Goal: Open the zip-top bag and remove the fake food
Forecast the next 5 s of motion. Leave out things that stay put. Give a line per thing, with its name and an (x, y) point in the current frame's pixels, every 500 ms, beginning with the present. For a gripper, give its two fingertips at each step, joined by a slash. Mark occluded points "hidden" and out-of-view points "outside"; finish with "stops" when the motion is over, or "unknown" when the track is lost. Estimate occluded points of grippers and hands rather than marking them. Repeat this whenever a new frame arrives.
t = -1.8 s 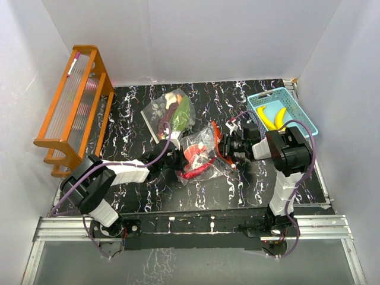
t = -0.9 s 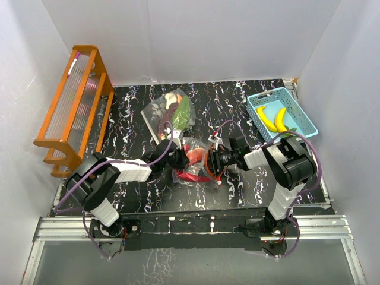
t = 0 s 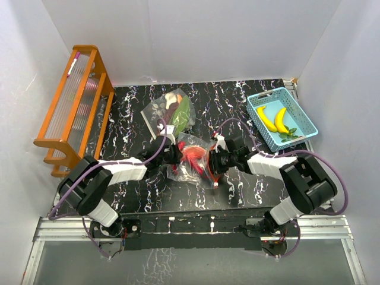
clear bag with orange zipper: (193, 161) (198, 151) (197, 152) (198, 152) (198, 153) (198, 152) (198, 152) (198, 152) (196, 151) (194, 147) (193, 144)
red toy chili pepper: (195, 164) (223, 131) (271, 105) (285, 121) (291, 128) stops
toy watermelon slice: (194, 154) (191, 146) (186, 145) stops
robot's left gripper: (181, 154)/(182, 154) (175, 154)/(175, 154) (175, 155)/(176, 155) (177, 157)/(178, 157) (178, 158)/(179, 158) (178, 158)/(179, 158) (178, 158)/(179, 158) (178, 159)/(179, 159) (179, 159)/(179, 159) (178, 151)/(179, 151) (179, 143)/(179, 143)
robot's right gripper: (203, 173)/(205, 173) (229, 142)/(231, 142) (269, 117)/(271, 118) (262, 117)/(276, 123) (234, 137)/(237, 137) (217, 144)/(220, 144) (213, 145)/(215, 145) (202, 141)/(205, 141) (194, 138)/(199, 136) (188, 142)/(193, 139) (186, 141)/(192, 138)

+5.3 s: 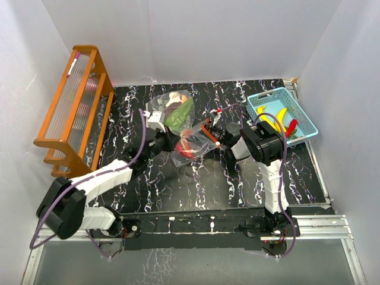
clear bag with orange zipper: (193, 144) (194, 147) (195, 151) (196, 151) (190, 153) (191, 154) (191, 155) (191, 155) (190, 156) (189, 156) (187, 155)
red toy chili pepper: (183, 151) (189, 155) (191, 161) (189, 162) (182, 159) (182, 160) (182, 160) (182, 161) (183, 160) (184, 158) (185, 158)
toy watermelon slice: (186, 142) (191, 144) (193, 147) (206, 141) (237, 130) (273, 111) (276, 122) hidden (275, 125) stops
robot's left gripper: (180, 137)/(181, 137) (180, 134)/(180, 134) (175, 146)/(176, 146) (173, 151)/(173, 151) (168, 150)/(169, 150) (169, 154)/(170, 154) (165, 152)/(172, 152) (166, 153)/(166, 152) (168, 160)/(168, 160) (168, 163)/(168, 163) (169, 161)/(170, 161)
robot's right gripper: (185, 140)/(190, 137) (187, 145)/(190, 144) (196, 149)/(196, 149) (207, 141)/(208, 141) (238, 130)/(239, 131) (275, 112)/(277, 113) (268, 112)/(282, 122) (233, 130)/(235, 130) (212, 148)/(213, 148) (204, 149)/(208, 149) (192, 149)/(198, 149)

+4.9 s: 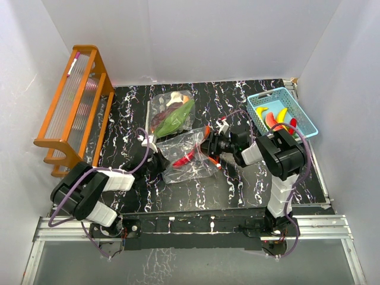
clear bag with orange zipper: (188, 156) (185, 154) (186, 153) (188, 153) (187, 154) (186, 154) (193, 152) (202, 148) (202, 148) (202, 148) (210, 129)
dotted zip bag of toy vegetables: (170, 114) (170, 114) (170, 114) (170, 114) (170, 114) (170, 114) (171, 114) (171, 113) (171, 112) (169, 111) (163, 123)
red toy chili pepper: (185, 158) (184, 156) (193, 151) (243, 115) (263, 109) (266, 119) stops
robot's left gripper: (169, 161)/(169, 161) (171, 158)/(172, 158) (170, 158)/(171, 158) (170, 158)/(171, 158) (164, 161)/(165, 161) (152, 160)/(164, 158) (149, 151)/(167, 147) (153, 125)/(172, 121) (159, 121)/(177, 118) (169, 123)/(170, 123) (162, 134)/(164, 134)
robot's right gripper: (194, 150)/(200, 150) (182, 149)/(188, 149) (192, 145)/(195, 145) (236, 106)/(241, 106) (270, 109)/(283, 115) (210, 109)/(229, 108) (199, 146)/(205, 145) (220, 105)/(223, 105) (210, 112)/(227, 112) (211, 143)/(216, 142) (216, 109)/(217, 109)

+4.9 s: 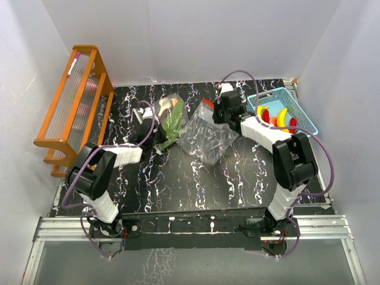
clear bag with orange zipper: (210, 131) (215, 116) (219, 110) stops
dotted zip bag of toy vegetables: (164, 122) (158, 128) (158, 130) (159, 131) (166, 129) (173, 126) (176, 123) stops
robot's left gripper: (164, 132)/(165, 132) (159, 140)/(166, 137) (137, 111)/(153, 103) (131, 127)/(145, 119) (158, 148)/(173, 145) (165, 156)/(179, 154) (172, 151)/(187, 152) (173, 149)/(189, 151) (169, 147)/(186, 149) (170, 146)/(190, 153) (178, 135)/(197, 148)
robot's right gripper: (213, 117)/(215, 117) (215, 95)/(229, 96) (181, 135)/(192, 132) (184, 137)/(195, 133) (189, 135)/(200, 133) (205, 143)/(214, 144) (195, 125)/(204, 125) (205, 133)/(216, 136) (200, 136)/(203, 138) (201, 125)/(202, 125) (201, 123)/(202, 123)

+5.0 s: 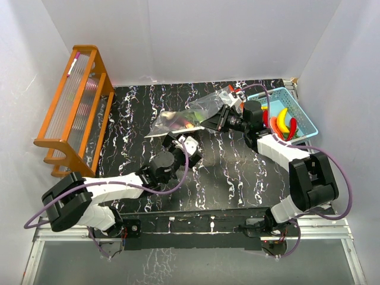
dotted zip bag of toy vegetables: (177, 122) (181, 126) (186, 128) (192, 131) (199, 135) (200, 139) (200, 140) (201, 140) (200, 142) stops
robot's left gripper: (179, 134)/(197, 148) (182, 131)/(193, 143) (185, 129)/(185, 130) (184, 121)/(185, 122) (191, 120)/(192, 120) (194, 125)/(195, 125) (194, 119)/(199, 125) (198, 114)/(203, 123) (208, 115)/(210, 122) (212, 118)/(212, 126) (215, 119)/(215, 125)
robot's right gripper: (201, 123)/(202, 124) (202, 124)/(203, 124) (203, 125)/(203, 125) (203, 123)/(208, 123) (211, 118)/(225, 105) (204, 124)/(209, 117) (207, 121)/(207, 120) (206, 123)/(207, 122) (206, 127)/(206, 127) (206, 129)/(206, 128) (205, 131)/(206, 130)

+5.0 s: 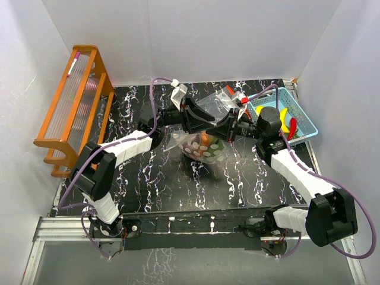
dotted zip bag of toy vegetables: (201, 144) (201, 144) (201, 144) (200, 144) (192, 149) (190, 144) (190, 140) (190, 139) (189, 138) stops
robot's left gripper: (215, 119)/(215, 125) (216, 124)/(216, 126) (215, 125)/(215, 126) (209, 129)/(209, 130) (201, 139)/(201, 140) (200, 132)/(201, 133) (200, 131)/(201, 132) (200, 130)/(201, 131) (198, 133)/(199, 134) (197, 131)/(198, 132) (196, 128)/(197, 129)
robot's right gripper: (205, 131)/(206, 130) (207, 130)/(207, 130) (208, 129)/(209, 128) (210, 129)/(210, 128) (212, 122)/(215, 120) (207, 135)/(216, 135) (204, 123)/(211, 125) (200, 121)/(201, 121) (215, 110)/(216, 110) (195, 123)/(201, 125) (197, 124)/(197, 124)

